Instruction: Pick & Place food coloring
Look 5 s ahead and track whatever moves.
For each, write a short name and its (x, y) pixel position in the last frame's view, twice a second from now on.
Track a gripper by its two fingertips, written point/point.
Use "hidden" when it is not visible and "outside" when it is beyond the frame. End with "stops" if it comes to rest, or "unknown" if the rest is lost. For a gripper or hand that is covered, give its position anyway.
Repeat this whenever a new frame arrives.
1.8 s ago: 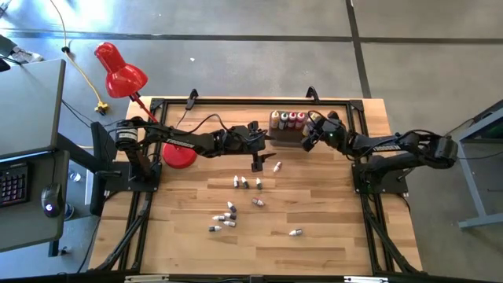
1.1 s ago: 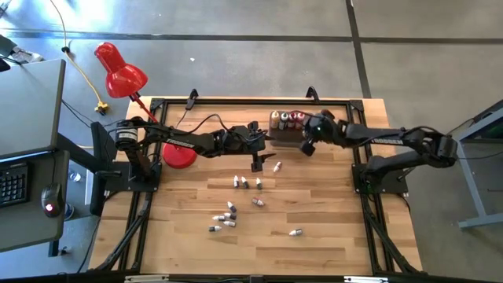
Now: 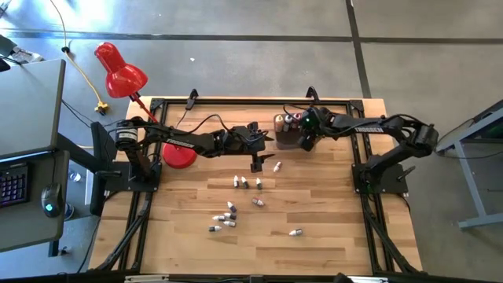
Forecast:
robot's left gripper: (274, 141)/(275, 155) (273, 142)/(274, 156) (273, 142)/(274, 156) (272, 143)/(273, 156) (272, 143)/(273, 156) (272, 141)/(273, 155) (257, 138)/(259, 152) (222, 175)/(216, 188) (222, 206)/(217, 219) (219, 212)/(218, 221) (224, 212)/(223, 218)
robot's right gripper: (306, 129)/(306, 129) (306, 131)/(306, 131) (311, 134)/(311, 134) (312, 131)/(312, 131) (311, 129)/(311, 129) (313, 126)/(313, 126) (303, 131)/(303, 131) (277, 171)/(277, 170) (265, 180)/(264, 172) (269, 179)/(269, 171) (272, 179)/(272, 171)

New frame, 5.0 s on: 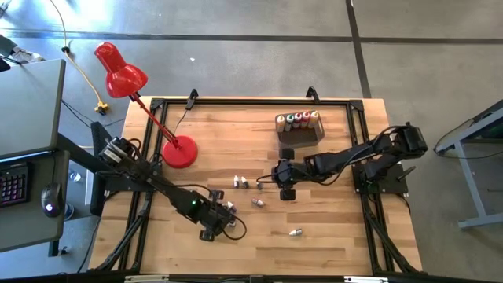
small food coloring bottle: hidden hidden (263, 183) hidden hidden hidden (288, 141) stops
small food coloring bottle: (296, 233) (296, 233) (296, 233) (296, 233) (295, 233) (295, 233) (294, 231) (289, 224) (282, 214) (279, 208) (281, 205)
robot's left gripper: (224, 212)/(223, 218) (235, 206)/(234, 209) (279, 157)/(279, 161) (294, 126)/(294, 129) (298, 127)/(297, 136) (284, 127)/(280, 137) (284, 129)/(281, 141) (278, 125)/(275, 138) (276, 129)/(273, 141) (275, 131)/(271, 143) (237, 119)/(235, 131)
robot's right gripper: (272, 179)/(272, 171) (283, 195)/(283, 188) (306, 198)/(308, 190) (309, 203)/(312, 196) (301, 222)/(303, 214) (300, 236)/(300, 228) (299, 236)/(298, 228) (292, 231)/(293, 223) (284, 220)/(287, 214) (277, 213)/(279, 207) (279, 187)/(280, 181)

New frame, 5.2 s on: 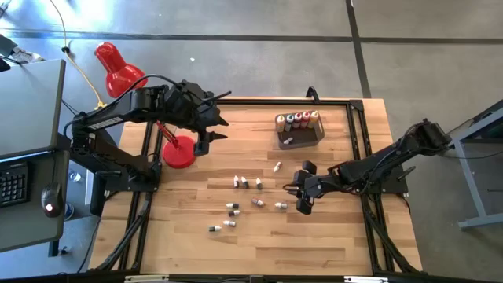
small food coloring bottle: (281, 205) (281, 204) (281, 206) (281, 191) (285, 170) (303, 131) hidden (297, 137) hidden hidden hidden
robot's left gripper: (228, 125)/(228, 137) (234, 131)/(234, 142) (237, 131)/(236, 141) (237, 131)/(236, 141) (237, 129)/(237, 140) (237, 128)/(236, 139) (224, 134)/(225, 145) (220, 159)/(221, 168) (215, 204)/(213, 213) (210, 223)/(209, 232) (213, 219)/(212, 228)
robot's right gripper: (287, 192)/(288, 186) (283, 212)/(282, 206) (283, 209)/(282, 203) (282, 207)/(281, 203) (287, 163)/(289, 159) (303, 133)/(306, 130) (299, 129)/(302, 125) (298, 133)/(303, 127) (287, 134)/(292, 127) (280, 126)/(284, 119) (280, 130)/(284, 123)

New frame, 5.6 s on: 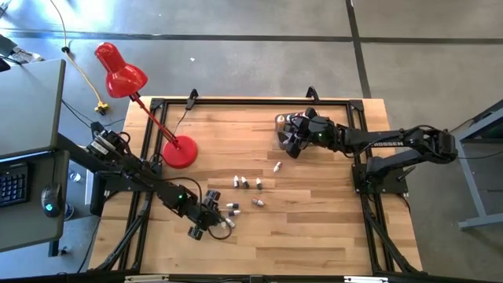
small food coloring bottle: (221, 224) hidden hidden (221, 225) (222, 226) (245, 195) (269, 165) (292, 134) stops
small food coloring bottle: (229, 223) (229, 223) (229, 223) (229, 223) (229, 223) (232, 220) (235, 217) (238, 214) stops
robot's left gripper: (220, 213)/(216, 222) (223, 216)/(218, 224) (227, 219)/(221, 226) (225, 219)/(219, 226) (224, 221)/(221, 226) (240, 205)/(239, 208) (277, 144)/(277, 149) (291, 133)/(292, 137) (285, 126)/(286, 135) (244, 115)/(245, 123) (232, 138)/(233, 145)
robot's right gripper: (281, 131)/(285, 124) (281, 131)/(285, 123) (281, 131)/(285, 124) (281, 131)/(285, 124) (281, 131)/(285, 123) (281, 131)/(285, 124) (311, 136)/(317, 131) (325, 135)/(332, 131) (318, 132)/(325, 127) (287, 158)/(288, 150) (280, 170)/(278, 162)

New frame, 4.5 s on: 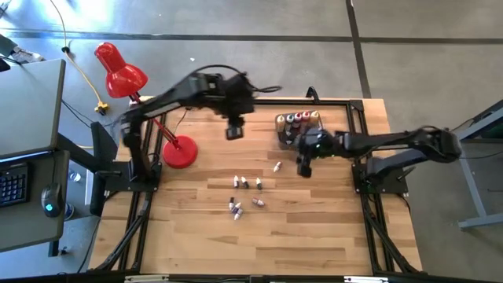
robot's left gripper: (244, 115)/(245, 123) (232, 138)/(233, 145) (235, 155)/(236, 161) (237, 152)/(238, 158) (237, 152)/(238, 158) (237, 152)/(238, 158) (237, 152)/(238, 158) (233, 154)/(235, 160) (232, 177)/(229, 184) (239, 182)/(235, 187) (238, 182)/(234, 187)
robot's right gripper: (287, 158)/(288, 150) (280, 170)/(278, 162) (278, 174)/(276, 166) (280, 169)/(278, 162) (280, 172)/(279, 168) (284, 150)/(284, 146) (301, 135)/(303, 130) (297, 131)/(300, 124) (281, 151)/(283, 144) (280, 162)/(281, 154) (280, 162)/(282, 154)

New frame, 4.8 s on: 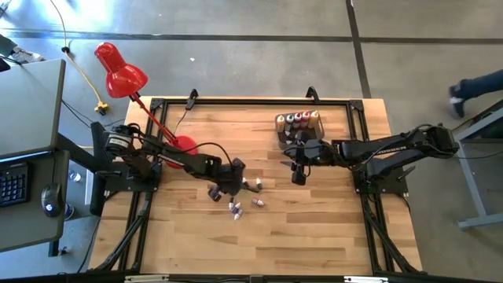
small food coloring bottle: hidden hidden hidden (286, 144) hidden (292, 134) stops
robot's left gripper: (239, 181)/(235, 186) (239, 182)/(238, 184) (275, 157)/(273, 160) (294, 134)/(294, 138) (292, 121)/(293, 129) (271, 133)/(269, 143) (251, 138)/(249, 148) stops
robot's right gripper: (280, 162)/(281, 154) (280, 164)/(281, 156) (302, 185)/(305, 179) (303, 195)/(305, 190) (301, 196)/(303, 190) (288, 192)/(289, 184) (254, 201)/(256, 194) (248, 203)/(250, 197) (257, 205)/(259, 199) (258, 206)/(259, 202) (289, 162)/(291, 159)

